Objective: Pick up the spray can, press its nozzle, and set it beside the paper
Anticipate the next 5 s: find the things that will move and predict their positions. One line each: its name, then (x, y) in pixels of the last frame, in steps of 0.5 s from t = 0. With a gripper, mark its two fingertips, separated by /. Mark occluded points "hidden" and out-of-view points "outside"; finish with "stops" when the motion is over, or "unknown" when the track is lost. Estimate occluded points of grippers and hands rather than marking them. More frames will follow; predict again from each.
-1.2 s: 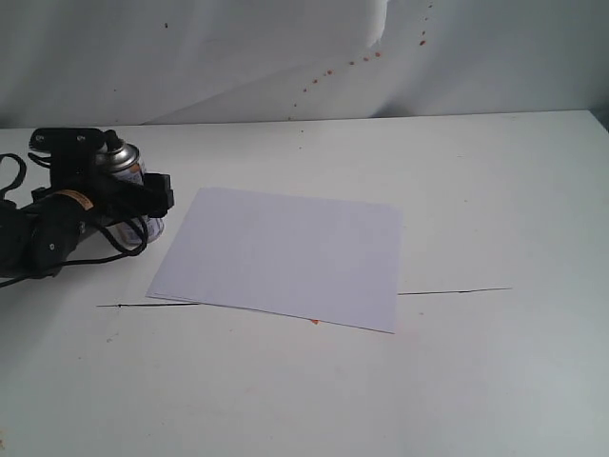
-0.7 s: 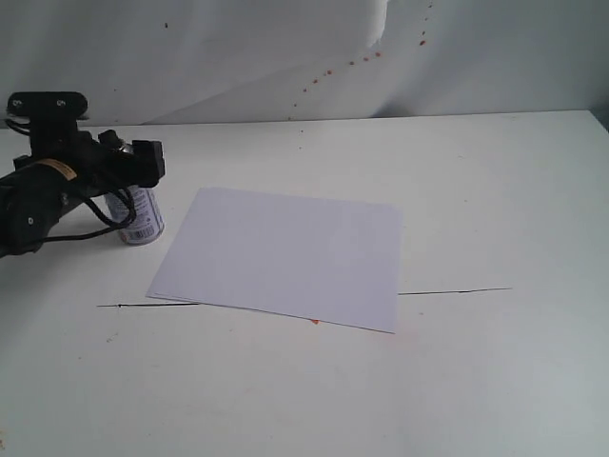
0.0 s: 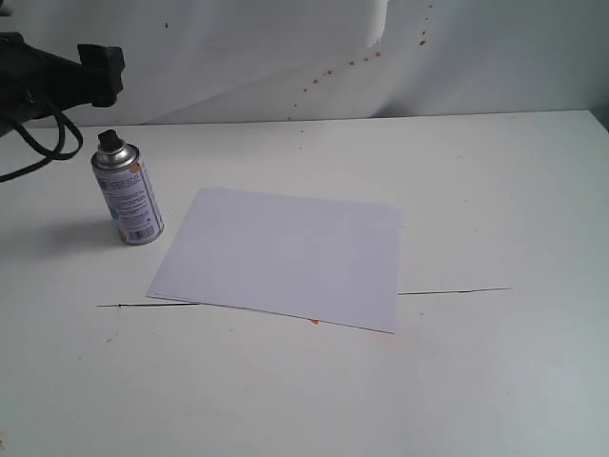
robot's left gripper: (43, 51)/(124, 53) (34, 23)/(45, 23) outside outside outside outside outside outside outside outside outside

